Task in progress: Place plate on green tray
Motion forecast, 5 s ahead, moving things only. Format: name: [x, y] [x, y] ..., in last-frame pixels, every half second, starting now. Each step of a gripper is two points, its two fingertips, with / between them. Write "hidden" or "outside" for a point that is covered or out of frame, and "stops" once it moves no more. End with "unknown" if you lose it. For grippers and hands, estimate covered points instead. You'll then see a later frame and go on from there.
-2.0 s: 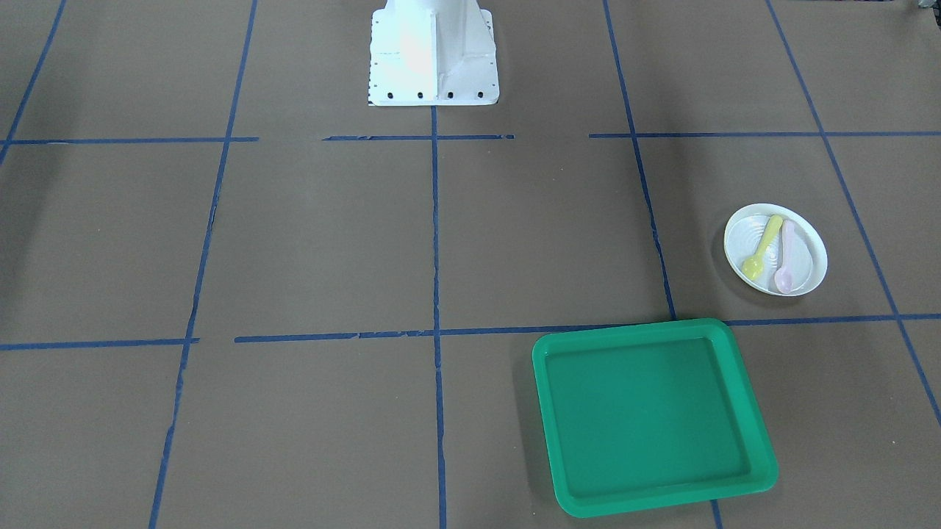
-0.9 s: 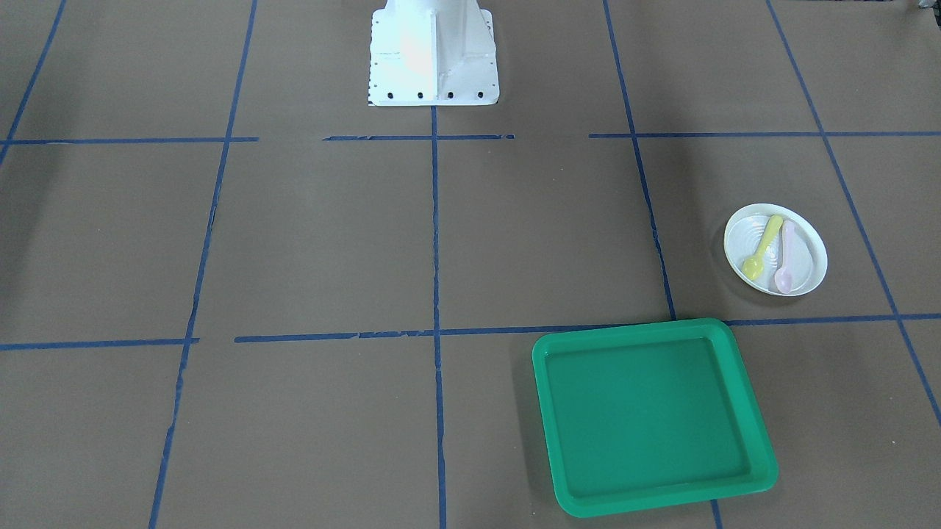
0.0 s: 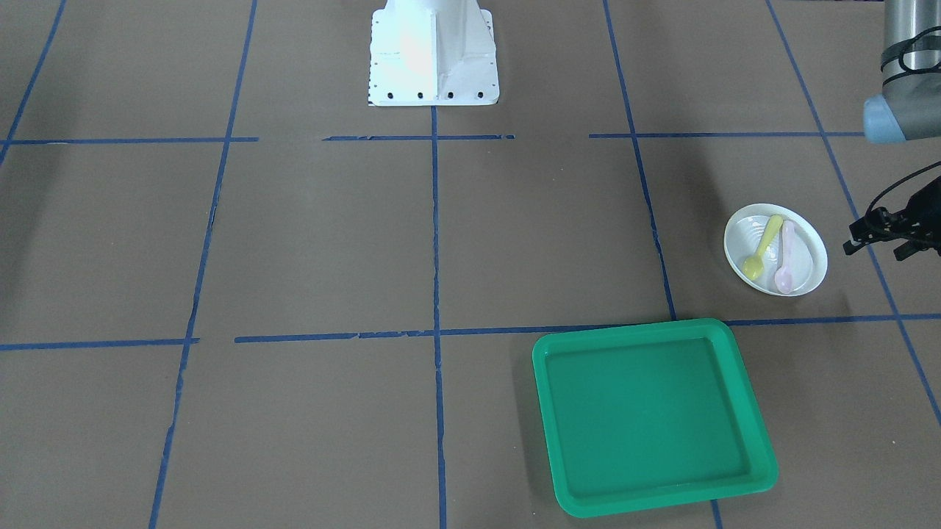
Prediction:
white plate: [775, 250] [775, 250] [775, 250] [774, 250] [770, 248] [766, 246] [764, 239] [769, 219] [745, 267] [699, 335] [678, 375]
yellow plastic spoon: [762, 248] [762, 248] [762, 248] [761, 248] [757, 246] [752, 244] [750, 238] [755, 218] [732, 269] [688, 338] [667, 379]
pink plastic spoon: [785, 257] [785, 257] [785, 257] [785, 257] [780, 255] [775, 253] [773, 247] [779, 226] [758, 272] [714, 336] [692, 372]
black robot gripper: [847, 250]/[856, 242] [820, 259]/[829, 249] [814, 261]/[821, 253] [811, 261]/[816, 257] [809, 257]/[813, 254] [806, 253]/[810, 251] [806, 245]/[809, 244] [812, 225]/[815, 227] [790, 261]/[793, 265] [743, 312]/[746, 317] [715, 343]/[719, 347]

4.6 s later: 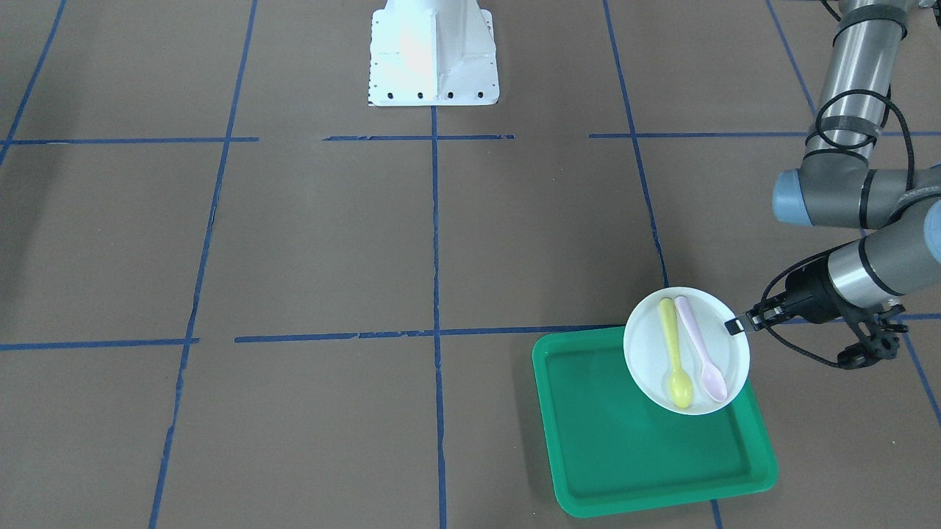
white plate: [687, 351] [675, 382] [664, 413] [656, 423] stops
yellow plastic spoon: [675, 354] [665, 387] [655, 420] [646, 429] [638, 428] stops
pink plastic spoon: [701, 351] [689, 379] [677, 407] [669, 416] stops
black robot gripper: [729, 325]/[732, 329] [711, 349]/[714, 353] [692, 373]/[697, 376] [686, 372]/[693, 372] [685, 359]/[695, 356] [726, 331]/[737, 328] [797, 286]/[807, 283] [888, 257]/[895, 260] [935, 242]/[939, 248] outside outside

